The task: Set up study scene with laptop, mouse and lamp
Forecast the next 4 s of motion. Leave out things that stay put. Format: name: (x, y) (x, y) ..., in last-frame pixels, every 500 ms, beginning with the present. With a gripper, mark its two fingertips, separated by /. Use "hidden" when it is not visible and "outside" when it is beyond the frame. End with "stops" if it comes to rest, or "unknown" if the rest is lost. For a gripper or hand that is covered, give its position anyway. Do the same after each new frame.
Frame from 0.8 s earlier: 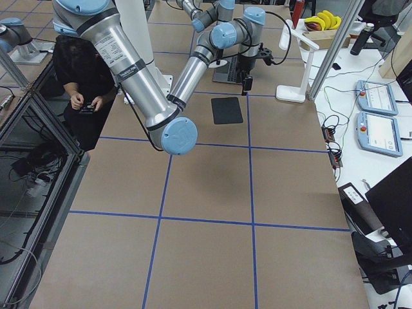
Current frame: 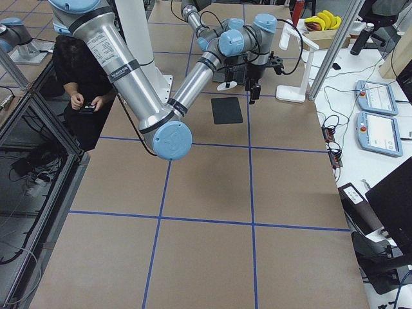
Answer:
white computer mouse: (227, 86) (228, 92) (229, 97) (229, 99) stops
robot's left gripper: (225, 83)/(226, 88) (226, 92)/(228, 97) (227, 93)/(228, 99) (226, 93)/(228, 99) (221, 77)/(222, 85) (221, 55)/(219, 63) (229, 34)/(226, 41) (234, 13)/(230, 19) outside/(232, 4)
robot's right gripper: (247, 91)/(251, 104) (249, 96)/(253, 109) (249, 96)/(253, 109) (250, 96)/(254, 109) (252, 96)/(256, 110) (258, 104)/(263, 119) (269, 131)/(270, 148) (262, 148)/(261, 167) (254, 160)/(253, 180)

